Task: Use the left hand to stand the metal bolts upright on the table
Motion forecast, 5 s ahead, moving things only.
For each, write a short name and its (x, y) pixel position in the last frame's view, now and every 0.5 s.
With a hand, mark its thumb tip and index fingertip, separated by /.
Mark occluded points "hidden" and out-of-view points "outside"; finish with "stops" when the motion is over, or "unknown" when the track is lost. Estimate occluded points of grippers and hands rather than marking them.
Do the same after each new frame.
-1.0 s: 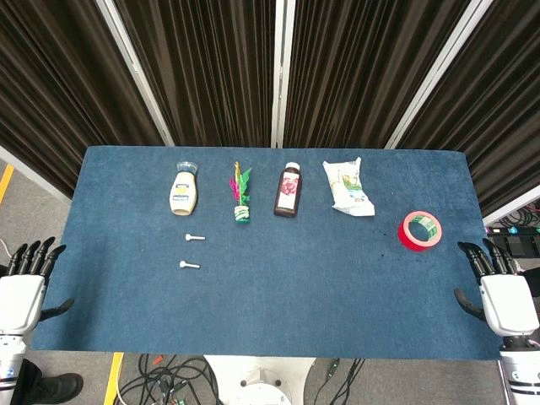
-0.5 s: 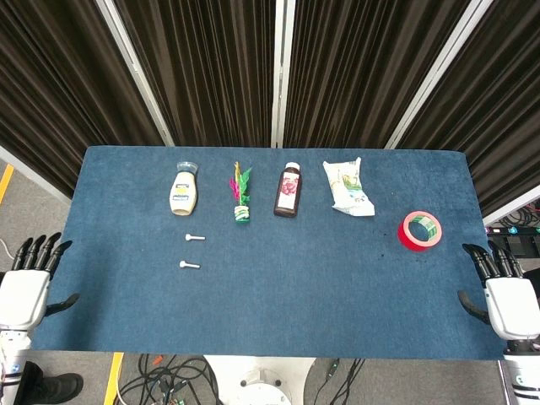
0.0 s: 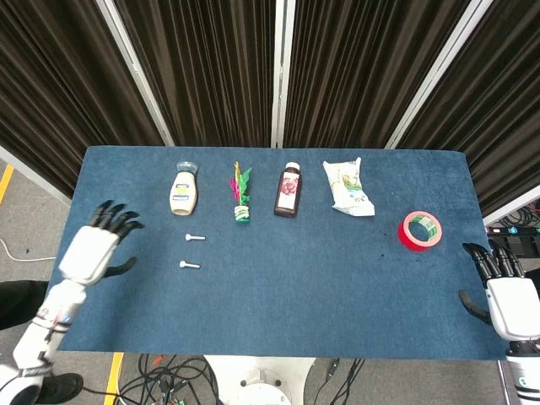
small metal bolt: (195, 238) (195, 238) (195, 238) (195, 238) hidden (201, 238) (214, 238) (220, 236) stops
left robot hand: (135, 259)/(143, 225) (198, 243)/(206, 225) (198, 241)/(205, 226) (197, 240)/(202, 229) (198, 241)/(203, 230) (202, 241)/(207, 232) (215, 242)/(219, 233) (220, 240)/(221, 230) (223, 242)/(225, 231) (210, 250)/(215, 232) (191, 265)/(196, 252)
right robot hand: (461, 291)/(464, 245) (468, 293)/(471, 245) (470, 294)/(475, 246) (472, 295)/(478, 247) (472, 295)/(479, 248) (472, 296)/(479, 249) (473, 298)/(481, 250) (474, 297)/(482, 251) (475, 297)/(482, 251) (472, 295)/(479, 249) (470, 296)/(476, 250)

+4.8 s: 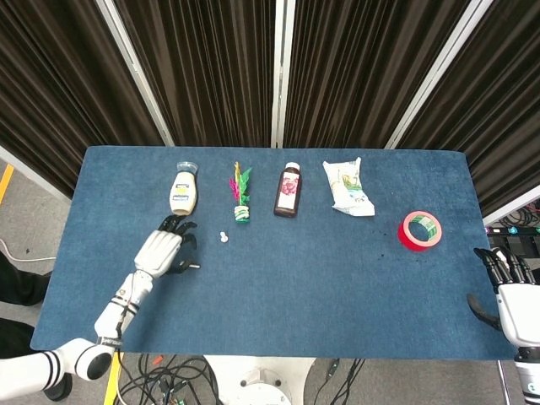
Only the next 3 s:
small metal bolt: (189, 265) (189, 265) (191, 264) (195, 259) (197, 252) (192, 251) (192, 251)
left robot hand: (190, 262)/(195, 247) (192, 268)/(197, 258) (193, 268)/(199, 259) (196, 263)/(200, 255) (197, 256)/(199, 248) (189, 254)/(193, 240) (184, 251)/(190, 227)

